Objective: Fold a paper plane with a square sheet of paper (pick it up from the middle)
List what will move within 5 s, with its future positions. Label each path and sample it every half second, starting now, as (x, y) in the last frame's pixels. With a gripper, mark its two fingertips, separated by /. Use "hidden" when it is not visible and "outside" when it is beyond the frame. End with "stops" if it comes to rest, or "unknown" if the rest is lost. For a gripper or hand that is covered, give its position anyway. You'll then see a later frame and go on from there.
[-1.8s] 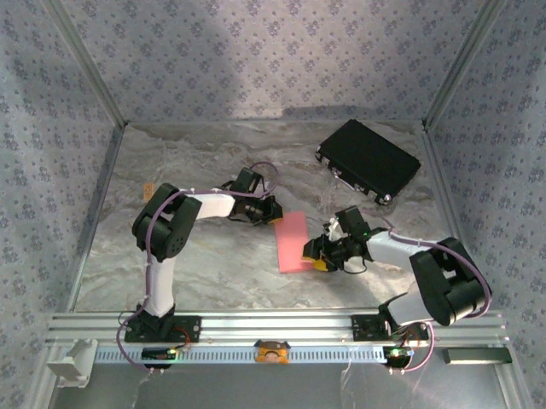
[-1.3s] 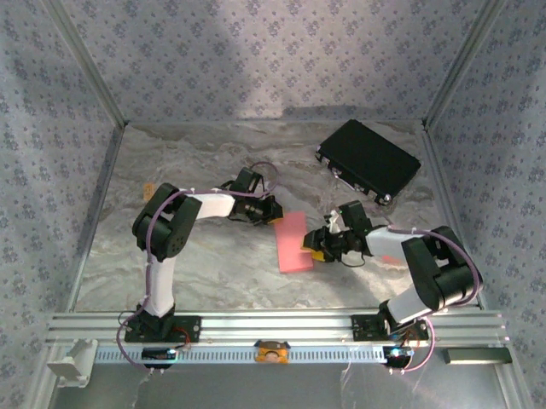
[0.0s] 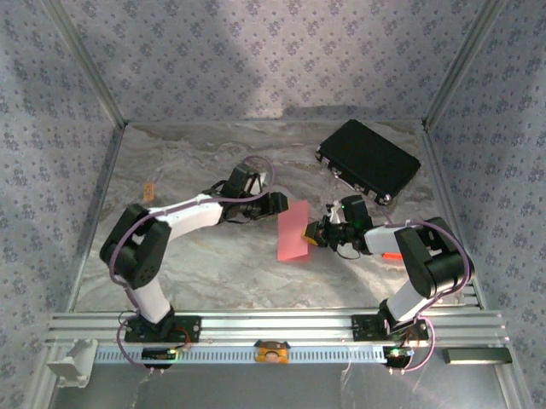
pink folded paper sheet: (293, 231) (293, 231) (293, 231) (293, 231) (293, 231) (293, 231) (294, 231) (297, 234) (301, 240) stops
robot's left gripper: (274, 212)/(287, 207) (287, 234)/(297, 239) (291, 241)/(305, 256) (295, 245)/(308, 264) (293, 242)/(310, 266) (295, 246)/(304, 259) (300, 252)/(301, 253) (301, 247)/(301, 247) (310, 251)/(310, 251) (304, 250)/(304, 250) (300, 248)/(300, 248)
robot's right gripper: (302, 234)/(303, 235) (302, 232)/(303, 234) (302, 232)/(303, 233) (303, 234)/(303, 234) (303, 234)/(304, 234) (303, 234)/(304, 234) (303, 233)/(305, 234) (322, 223)/(327, 228) (327, 228)/(330, 231) (314, 248)/(314, 248) (314, 254)/(314, 254)

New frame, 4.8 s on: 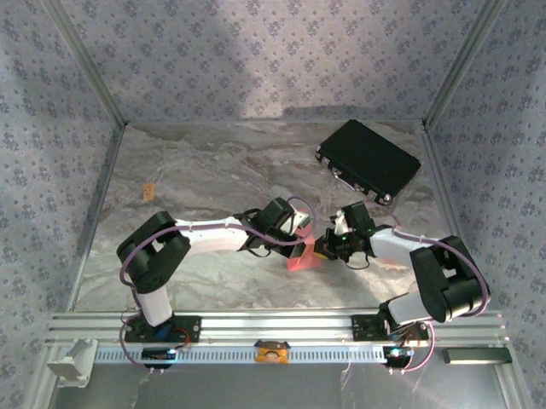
robot's left gripper: (303, 251)/(303, 251) (296, 245)/(296, 245) (292, 248)/(292, 248) stops

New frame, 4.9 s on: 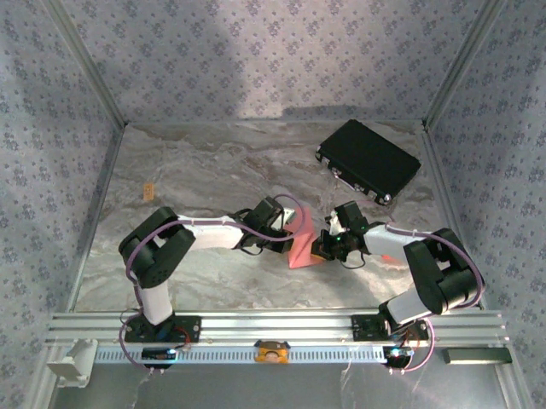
robot's right gripper: (311, 253)/(312, 253) (311, 253)/(312, 253) (311, 252)/(312, 253) (300, 237)/(301, 237) (299, 242)/(299, 242) (302, 240)/(302, 241) (308, 238)/(308, 238) (313, 231)/(313, 232) (313, 233)/(314, 233) (304, 242)/(304, 242) (304, 243)/(304, 243)

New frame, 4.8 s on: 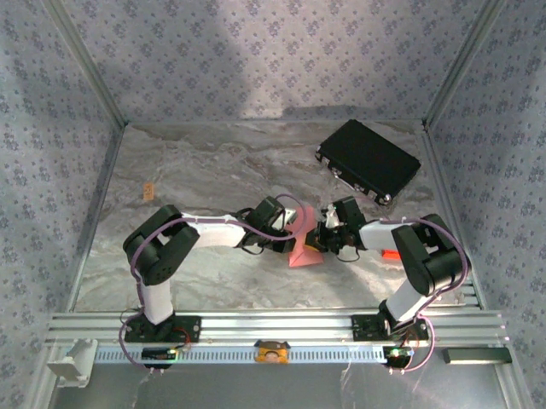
robot's left gripper: (290, 245)/(292, 246) (286, 233)/(292, 234) (302, 248)/(302, 248) (302, 254)/(303, 254) (299, 257)/(300, 257) (295, 264)/(296, 264) (287, 270)/(288, 271) (293, 248)/(294, 249) (296, 254)/(296, 254) stops
robot's right gripper: (304, 244)/(304, 244) (304, 243)/(305, 243) (304, 243)/(305, 243) (304, 243)/(305, 243) (304, 243)/(305, 243) (304, 243)/(305, 244) (305, 243)/(305, 243) (305, 243)/(305, 243) (306, 241)/(306, 241) (304, 244)/(304, 244) (317, 234)/(317, 234)

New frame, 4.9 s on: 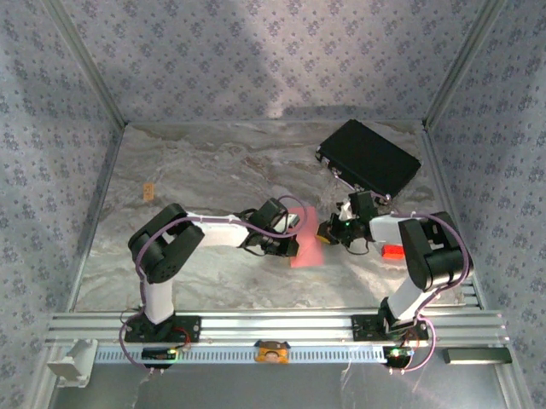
robot's left gripper: (296, 254)/(296, 254) (296, 253)/(296, 253) (297, 250)/(298, 250) (303, 251)/(305, 251) (300, 256)/(303, 256) (292, 263)/(295, 263) (293, 249)/(296, 249) (297, 238)/(300, 238) (292, 244)/(294, 244) stops
robot's right gripper: (316, 234)/(317, 235) (309, 237)/(309, 238) (310, 239)/(310, 239) (310, 239)/(310, 239) (310, 239)/(310, 240) (310, 239)/(310, 239) (308, 236)/(310, 237) (314, 235)/(320, 239) (313, 241)/(320, 246) (312, 247)/(319, 252) (309, 251)/(318, 256)

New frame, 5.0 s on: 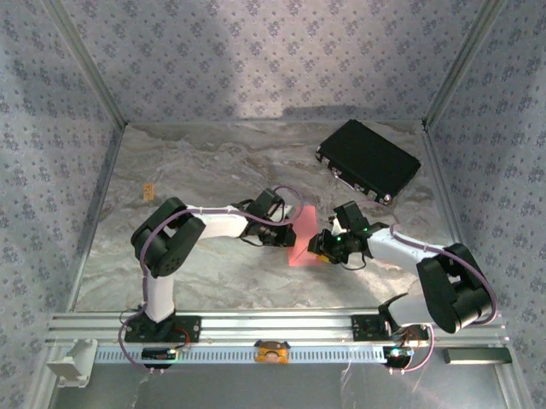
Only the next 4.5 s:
pink folded paper sheet: (302, 236) (302, 235) (301, 235) (302, 236) (302, 236) (301, 236) (301, 235) (301, 234) (315, 224) (335, 219)
robot's left gripper: (293, 244)/(294, 244) (293, 244)/(294, 244) (293, 244)/(294, 244) (293, 244)/(294, 244) (293, 244)/(294, 244) (293, 244)/(294, 244) (293, 244)/(295, 244) (288, 242)/(294, 242) (273, 223)/(281, 223) (235, 217)/(254, 215)
robot's right gripper: (309, 251)/(317, 256) (308, 251)/(317, 256) (305, 238)/(314, 245) (307, 231)/(315, 238) (308, 230)/(314, 235) (311, 229)/(314, 233) (312, 231)/(315, 234) (313, 232)/(313, 232) (320, 221)/(320, 221) (341, 213)/(342, 213)

